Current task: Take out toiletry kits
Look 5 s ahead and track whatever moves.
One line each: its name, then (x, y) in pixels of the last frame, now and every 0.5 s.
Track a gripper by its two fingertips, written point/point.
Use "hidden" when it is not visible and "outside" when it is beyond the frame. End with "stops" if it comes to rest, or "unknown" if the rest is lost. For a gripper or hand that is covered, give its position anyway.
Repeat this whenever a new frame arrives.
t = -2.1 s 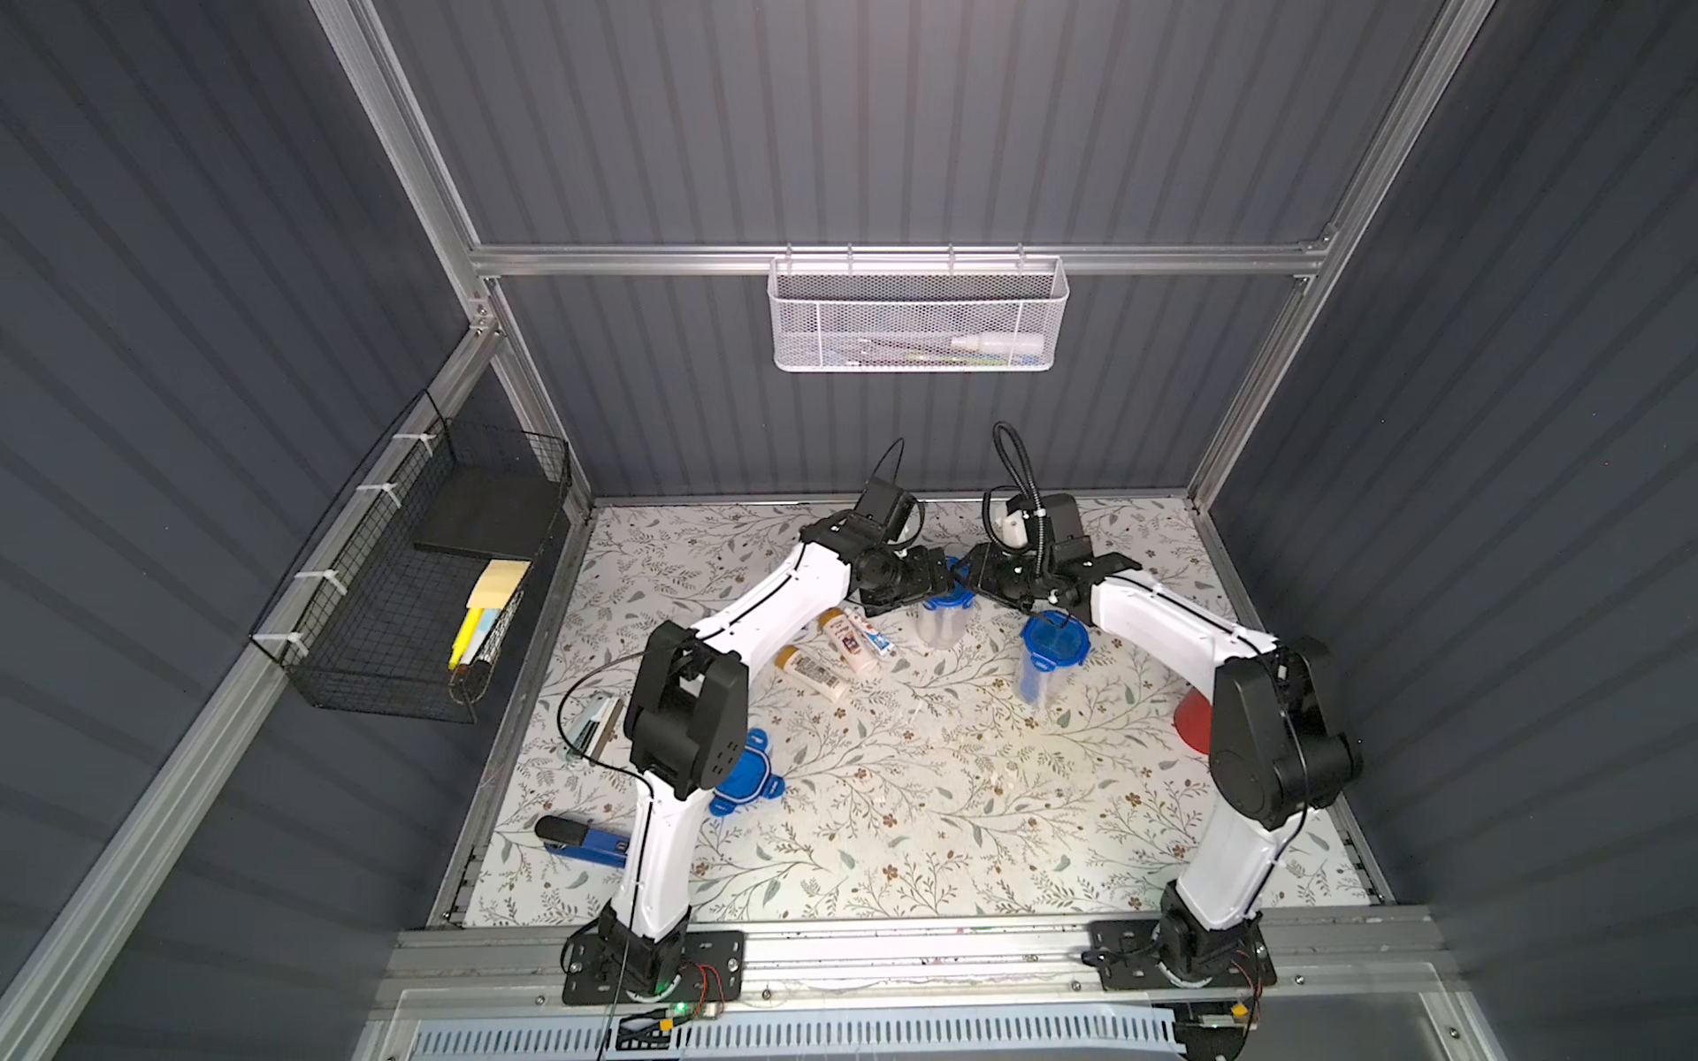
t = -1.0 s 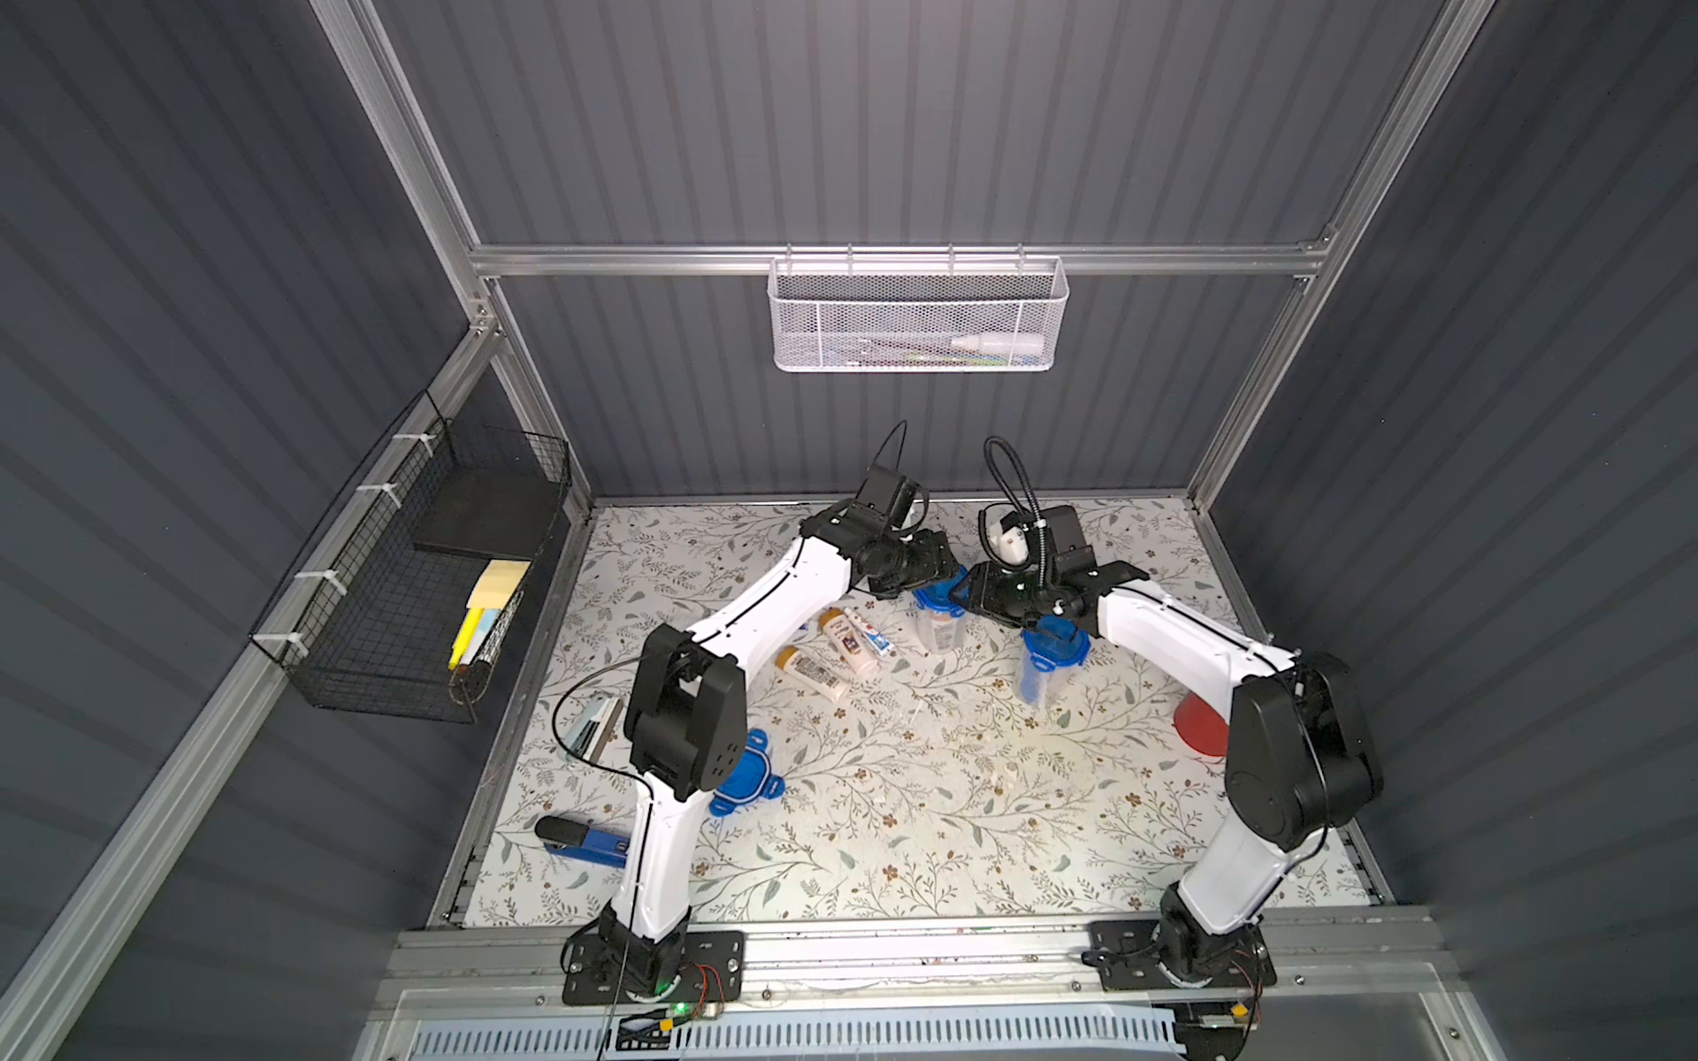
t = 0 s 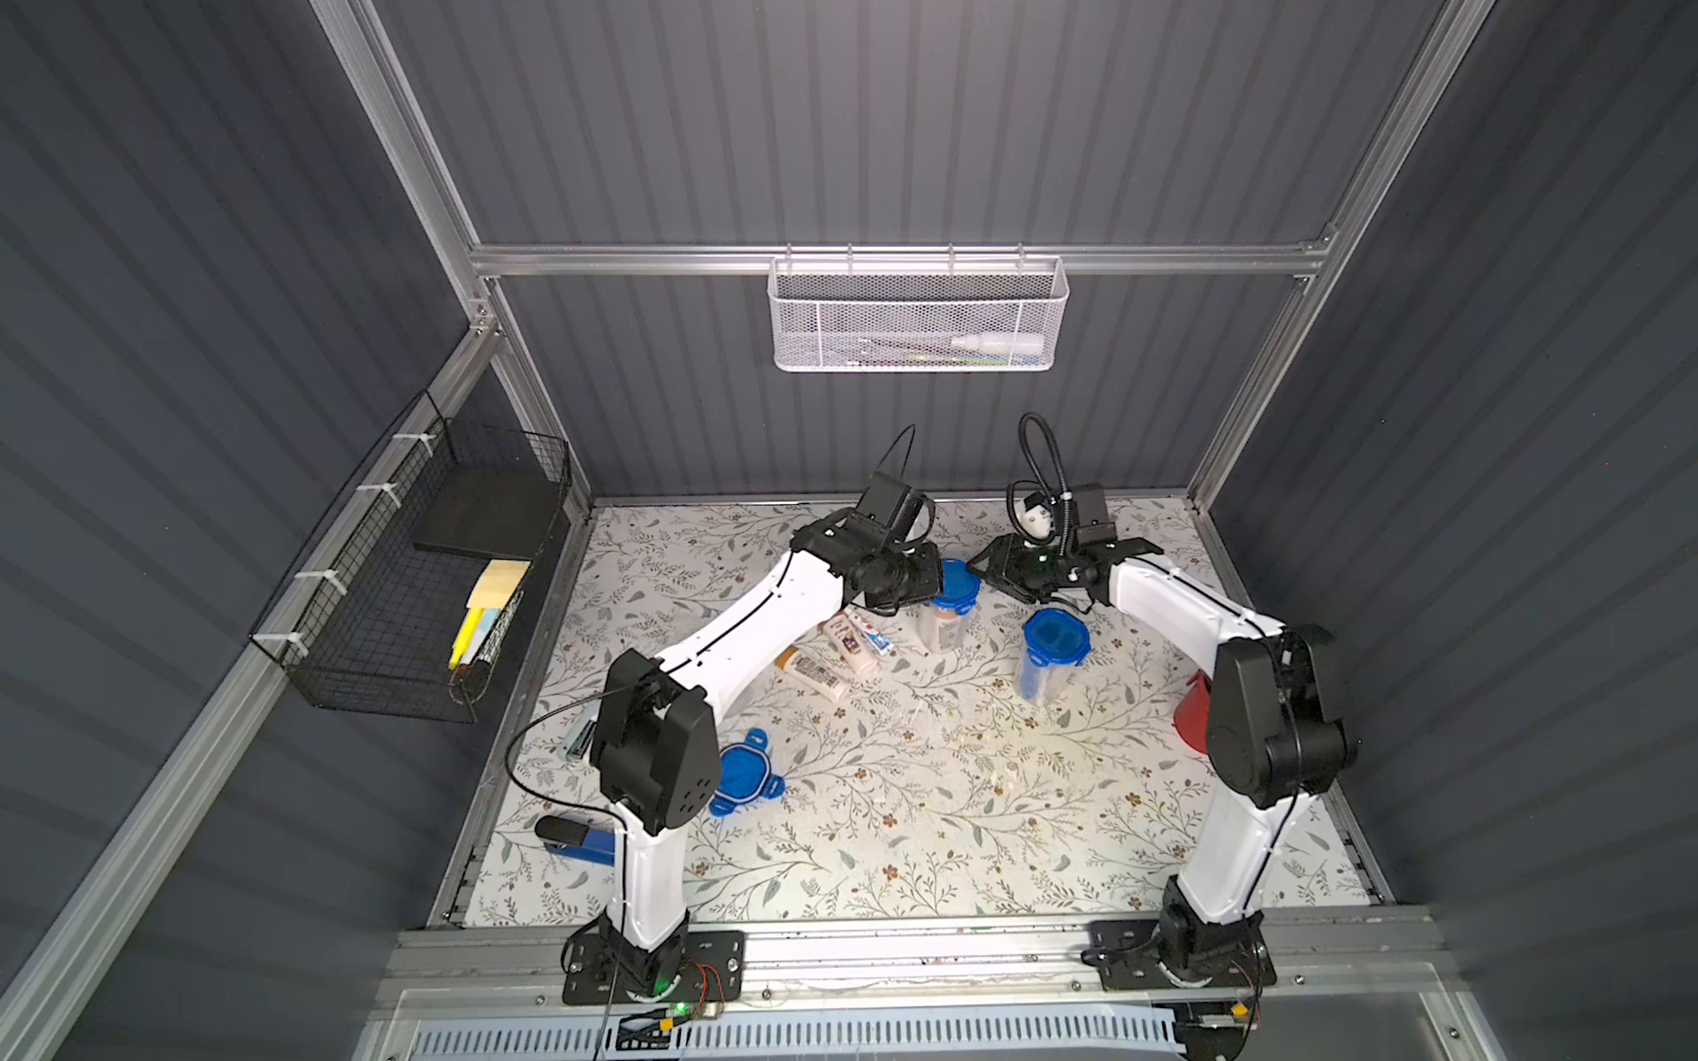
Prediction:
robot's left gripper: (929, 586)/(937, 584) (940, 613)/(941, 613) (937, 600)/(938, 599) (915, 594)/(915, 594) (923, 617)/(923, 617) (938, 616)/(939, 616) (923, 599)/(923, 599) (896, 588)/(896, 588) (922, 557)/(922, 557) (946, 569)/(946, 569) (952, 568)/(953, 568)

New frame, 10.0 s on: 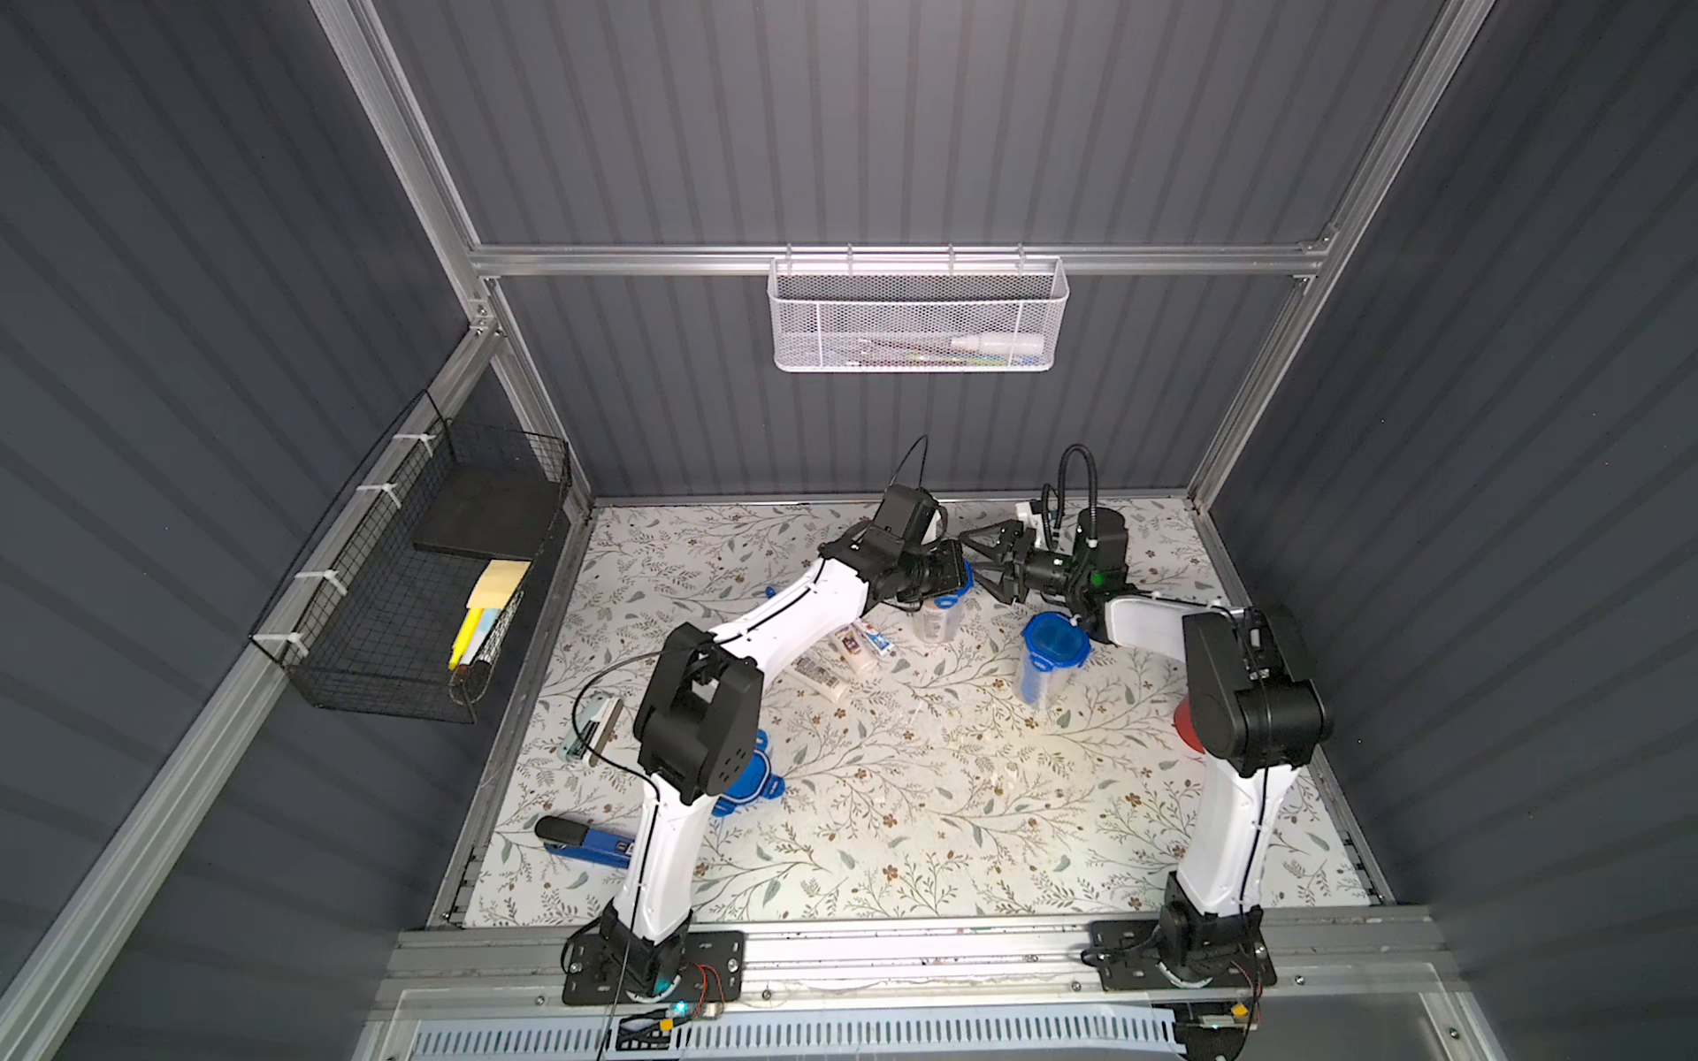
robot's left gripper: (961, 578)/(961, 578) (960, 577)/(960, 577) (954, 580)/(959, 578) (952, 581)/(952, 581) (952, 581)/(953, 581) (953, 581)/(953, 581) (953, 578)/(953, 578) (948, 567)/(948, 567) (891, 534)/(891, 534) (894, 569)/(894, 569) (899, 597)/(899, 597)
robot's right gripper: (958, 538)/(962, 569) (956, 559)/(962, 590) (958, 554)/(962, 585) (961, 547)/(961, 581) (966, 544)/(964, 579) (970, 542)/(968, 578) (992, 511)/(987, 540) (987, 544)/(990, 546) (984, 594)/(986, 595) (973, 582)/(975, 582) (962, 562)/(963, 562)

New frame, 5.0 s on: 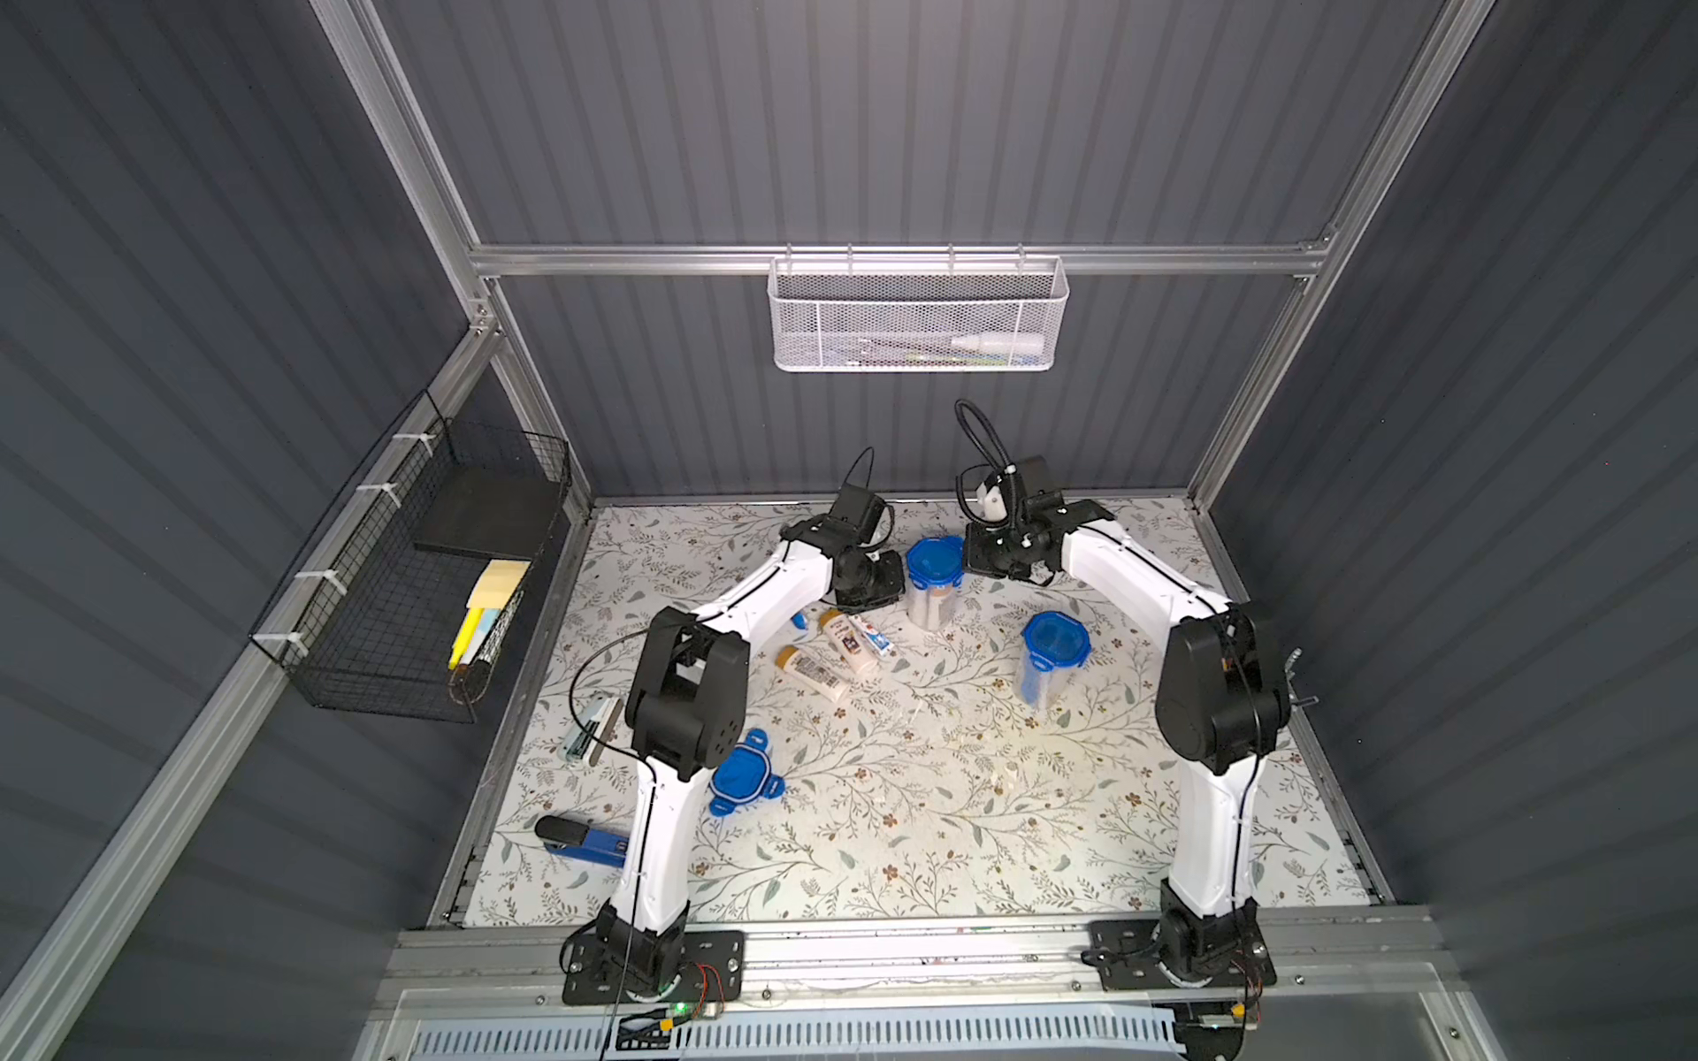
robot's left gripper: (898, 597)/(899, 597) (905, 593)/(905, 593) (942, 516)/(942, 516) (946, 554)/(946, 554) stops
robot's right gripper: (962, 562)/(964, 562) (950, 531)/(954, 531) (973, 544)/(989, 550) (954, 540)/(969, 557) (948, 551)/(959, 572) (949, 541)/(953, 562) (954, 526)/(954, 544) (956, 558)/(962, 582) (948, 542)/(950, 566) stops

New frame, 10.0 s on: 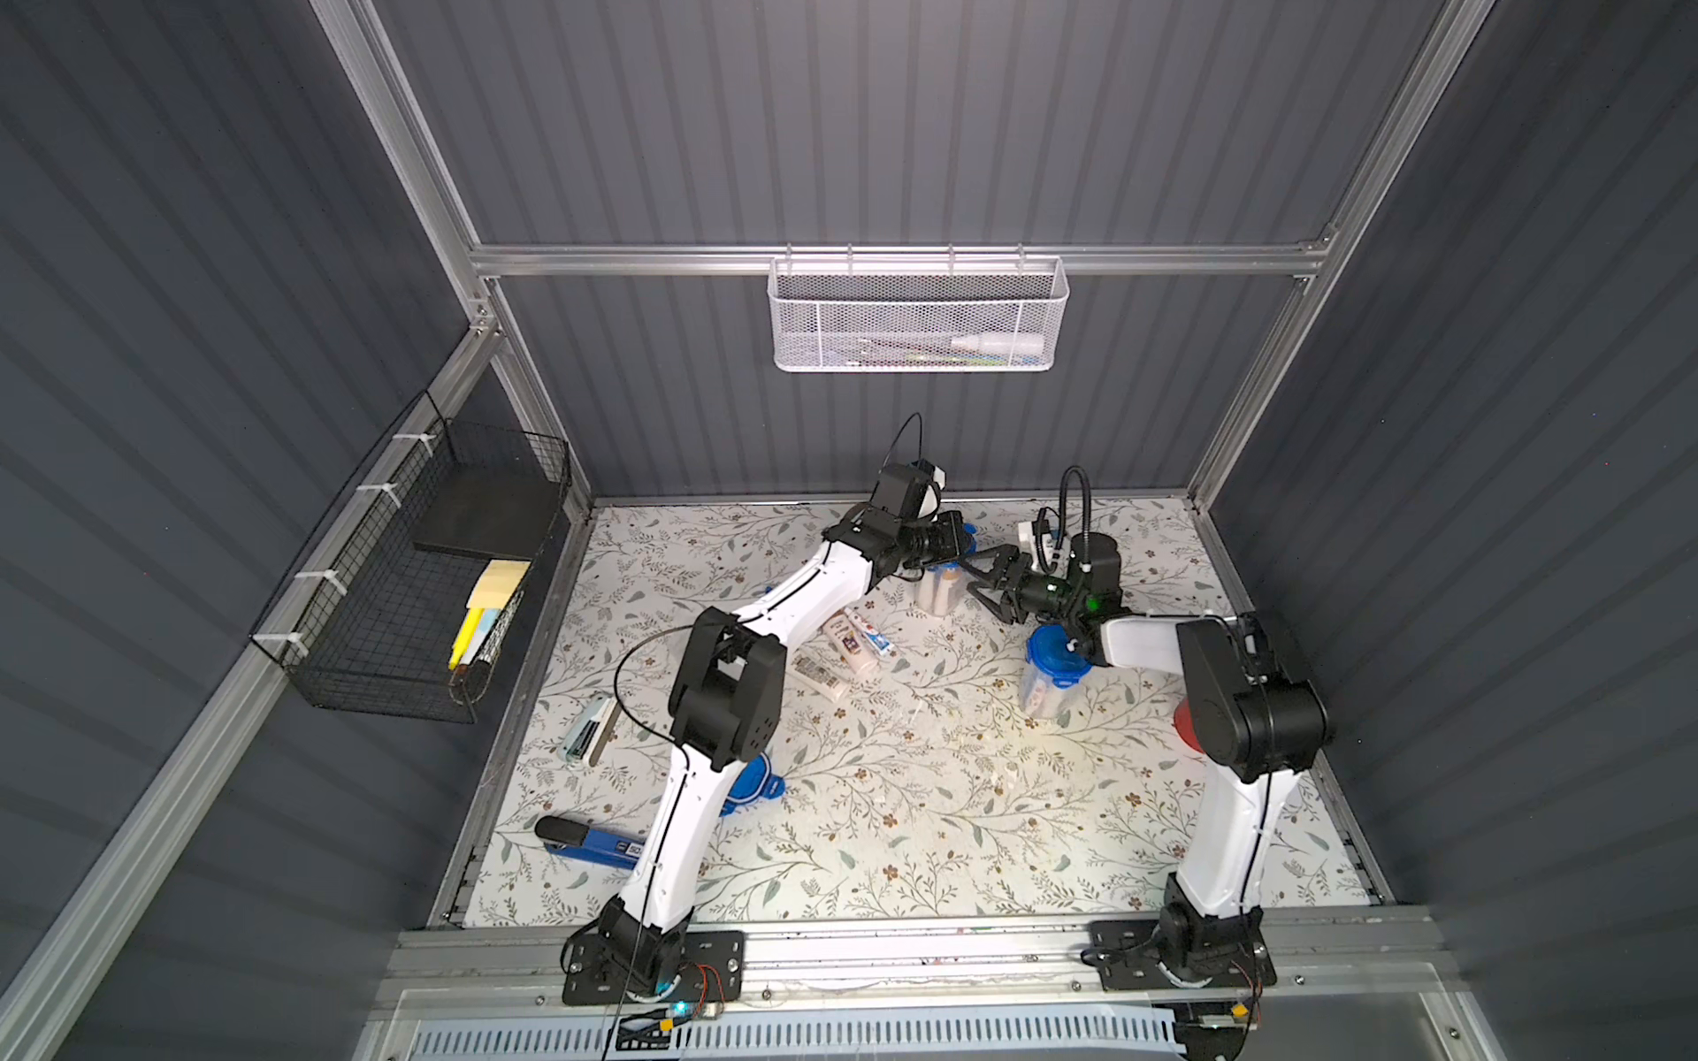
clear container with blue lid: (942, 573) (940, 571) (939, 569) (937, 565) hidden (883, 581) (883, 578) (888, 580) (909, 590) (931, 599) (933, 601)
robot's left gripper: (964, 546)/(964, 546) (962, 545)/(962, 545) (960, 548)/(960, 548) (960, 551)/(960, 551) (931, 613)/(931, 613) (945, 587)/(945, 587) (838, 532)/(843, 529) (777, 578)/(824, 552) (777, 583)/(828, 553) (786, 596)/(834, 564) (790, 599)/(837, 567)
robot's right gripper: (957, 561)/(967, 587) (958, 543)/(961, 566) (960, 543)/(961, 567) (967, 525)/(965, 543) (973, 519)/(975, 533) (955, 536)/(973, 549) (896, 548)/(942, 556) (841, 542)/(896, 538) (857, 593)/(911, 578) (912, 620)/(967, 603) (916, 632)/(972, 621)

